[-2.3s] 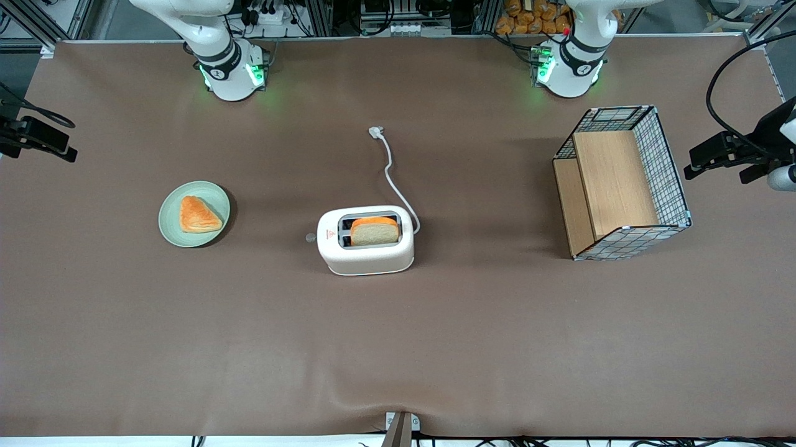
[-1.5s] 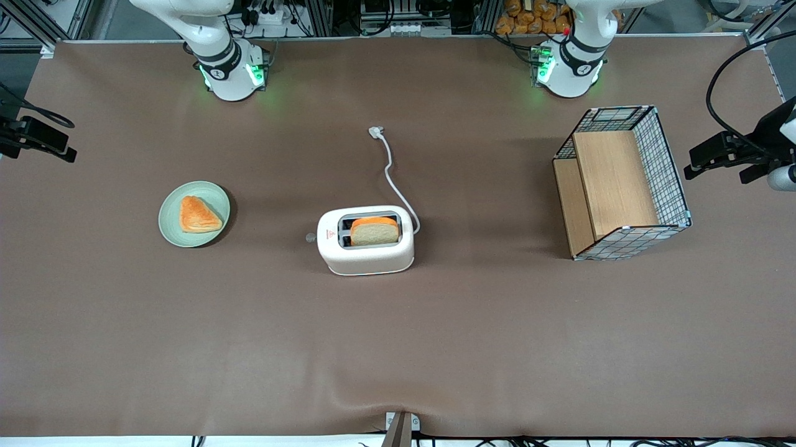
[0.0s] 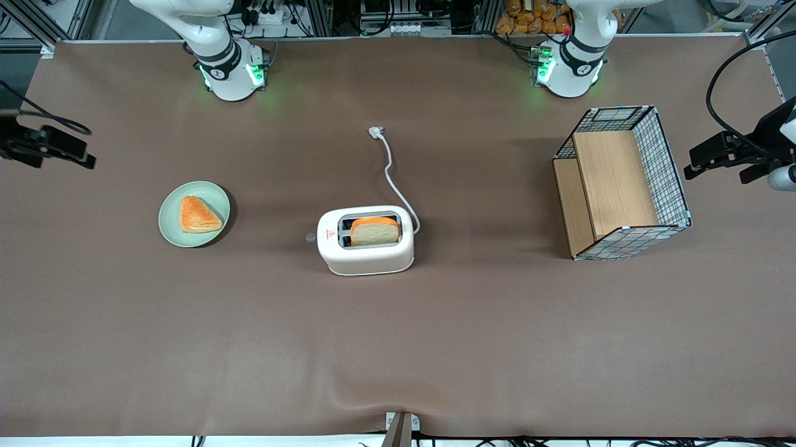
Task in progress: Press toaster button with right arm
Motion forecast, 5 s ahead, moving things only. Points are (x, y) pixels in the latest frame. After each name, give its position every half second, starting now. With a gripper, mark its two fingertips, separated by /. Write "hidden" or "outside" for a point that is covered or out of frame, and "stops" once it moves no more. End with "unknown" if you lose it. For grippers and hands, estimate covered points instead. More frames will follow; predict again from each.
gripper: (45, 164)/(94, 164) (90, 187)/(135, 185) (139, 200)/(168, 197) (222, 213)/(223, 213) (269, 221)/(269, 221) (289, 225)/(289, 225) (304, 231)/(304, 231) (307, 233)/(307, 233) (310, 236)/(311, 236) (312, 239)/(312, 239) (314, 242)/(315, 242)

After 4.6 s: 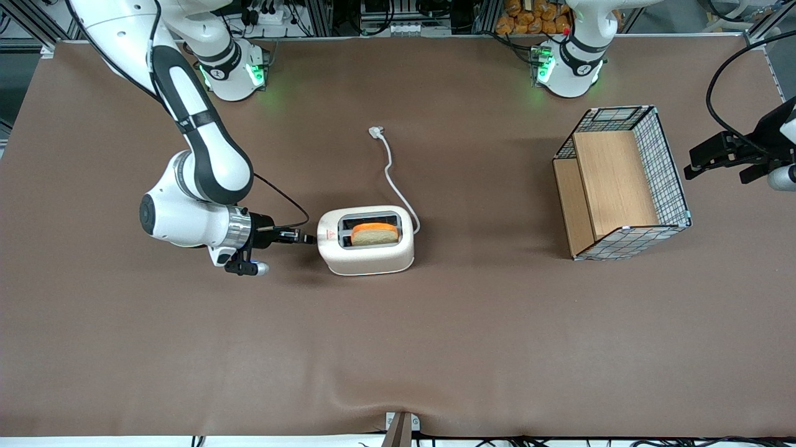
gripper: (312, 239)/(313, 239) (315, 242)/(315, 242) (316, 244)/(316, 244) (316, 245)/(316, 245) (316, 245)/(316, 245) (316, 245)/(316, 245) (316, 245)/(316, 245) (316, 244)/(316, 244) (310, 245)/(315, 246) (266, 251)/(291, 249) (223, 248)/(256, 240)

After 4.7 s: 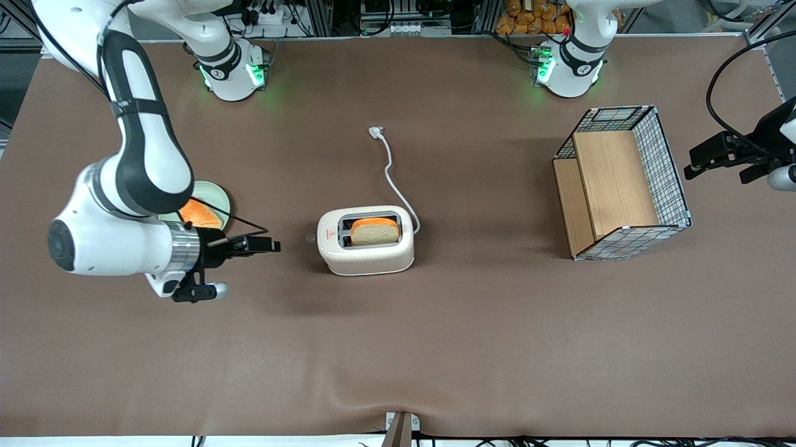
gripper: (251, 252)/(280, 247) (206, 247)/(238, 240) (148, 242)/(187, 234) (71, 203)/(120, 199) (54, 145)/(103, 152) (58, 130)/(105, 141) (55, 136)/(105, 144) (41, 141)/(96, 140) (35, 143)/(90, 140) stops

